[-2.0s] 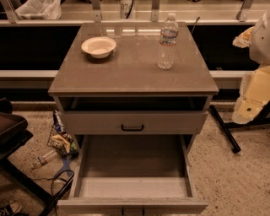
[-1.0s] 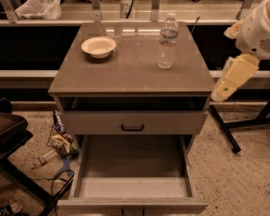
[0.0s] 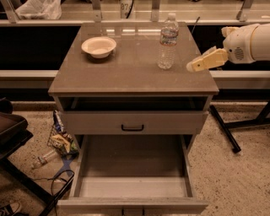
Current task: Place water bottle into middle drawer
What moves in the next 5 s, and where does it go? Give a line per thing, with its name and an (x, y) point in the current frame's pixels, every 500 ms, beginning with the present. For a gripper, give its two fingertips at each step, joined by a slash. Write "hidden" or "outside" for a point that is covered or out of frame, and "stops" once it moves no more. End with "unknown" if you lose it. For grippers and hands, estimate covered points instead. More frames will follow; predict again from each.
robot gripper: (188, 67)/(222, 31) (183, 61)/(218, 29) (179, 59)/(214, 29) (170, 56)/(203, 30) (164, 54)/(195, 31) (159, 51)/(185, 31) (157, 42)/(170, 32) (158, 43)/(164, 34) (157, 43)/(163, 34) (157, 41)/(164, 31) (160, 43)/(168, 31)

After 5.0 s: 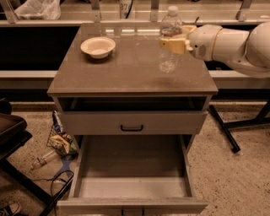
clear plastic water bottle: (170, 40) (175, 60) (174, 74) (171, 86) (160, 105) (149, 123) (141, 139) (138, 145) (127, 153) (124, 159) (124, 165)
robot gripper: (160, 43)/(168, 31) (164, 64)/(173, 49) (164, 79)/(172, 63) (161, 92)/(170, 75) (151, 111)/(159, 94) (142, 130)/(147, 112) (135, 146)/(139, 127) (132, 152)/(136, 134) (121, 159)/(124, 141) (119, 165)/(120, 148) (119, 170)/(120, 154)

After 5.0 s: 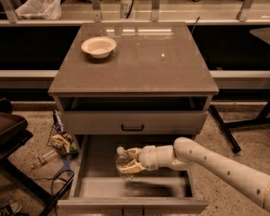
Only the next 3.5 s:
clear plastic water bottle: (124, 165) (124, 170) (123, 173) (122, 175) stops
robot gripper: (119, 170)/(120, 154) (119, 175)/(120, 159) (118, 177)/(119, 162) (117, 179)/(119, 163) (117, 180)/(119, 165) stops

